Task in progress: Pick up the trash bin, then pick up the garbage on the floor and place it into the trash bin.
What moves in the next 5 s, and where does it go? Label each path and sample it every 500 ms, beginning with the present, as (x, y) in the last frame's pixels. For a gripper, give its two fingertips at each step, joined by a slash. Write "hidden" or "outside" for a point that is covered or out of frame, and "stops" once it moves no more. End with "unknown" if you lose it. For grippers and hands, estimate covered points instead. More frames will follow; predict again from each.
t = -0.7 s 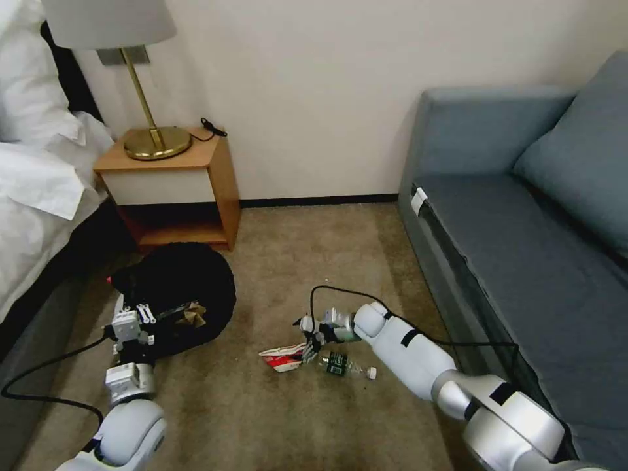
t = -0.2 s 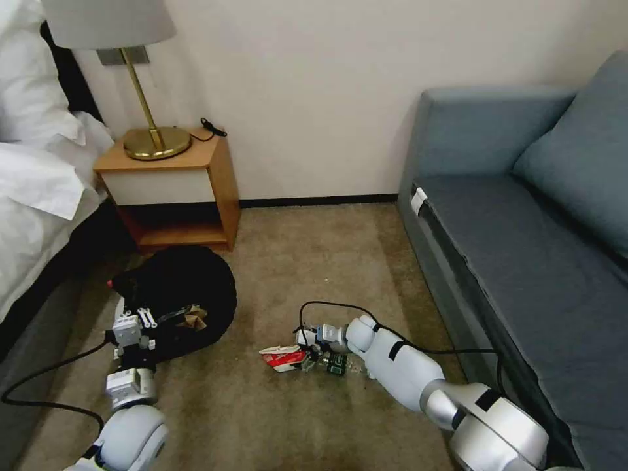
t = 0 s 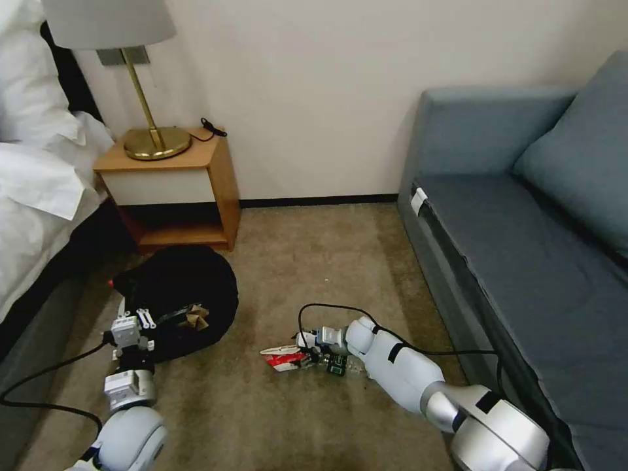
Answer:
red and white paper bag: (286, 357) (286, 327) (286, 297) (244, 264) (199, 258) (195, 298) (195, 317) (195, 324) stops
robot's right gripper: (294, 337)/(292, 362) (297, 347)/(296, 354) (299, 329)/(299, 330) (261, 235)/(261, 235) (199, 277)/(199, 277) (205, 293)/(201, 301) (222, 277)/(209, 306) (299, 315)/(295, 353) (326, 341)/(323, 378) (341, 343)/(339, 378) (346, 350)/(344, 377)

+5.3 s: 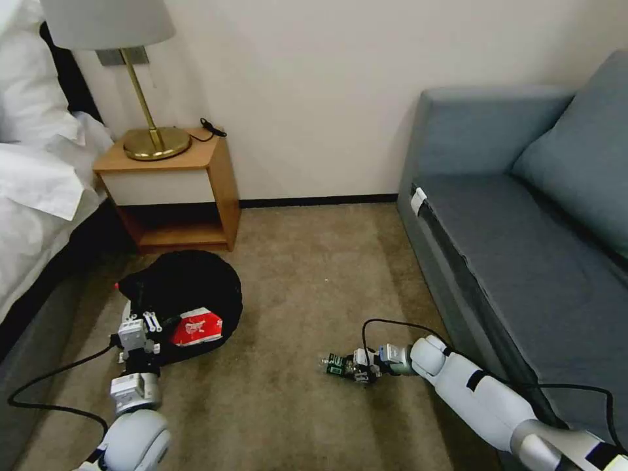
trash bin with black liner: (182, 308) (182, 307) (186, 307) (188, 306) (189, 305) (190, 305) (191, 309) (203, 295) (205, 302) (202, 307) (201, 307)
red and white paper bag: (197, 328) (198, 327) (201, 327) (204, 327) (206, 325) (207, 326) (208, 329) (226, 309) stops
clear plastic bottle with green label: (344, 367) (339, 349) (306, 297) (231, 268) (200, 281) (199, 291) (194, 310) (206, 318) hidden hidden hidden
robot's left gripper: (142, 296)/(146, 295) (143, 296)/(147, 295) (147, 295)/(151, 294) (150, 295)/(153, 294) (151, 292)/(155, 291) (151, 292)/(155, 291) (153, 297)/(157, 296) (153, 293)/(156, 291) (162, 308)/(163, 306) (148, 310)/(163, 295) (121, 272)/(171, 264)
robot's right gripper: (345, 360)/(344, 376) (342, 358)/(342, 368) (309, 292)/(305, 301) (230, 269)/(224, 278) (201, 277)/(194, 285) (207, 289)/(193, 307) (219, 274)/(194, 306) (279, 203)/(247, 224) (316, 211)/(286, 230) (318, 211)/(287, 229) (354, 224)/(318, 228)

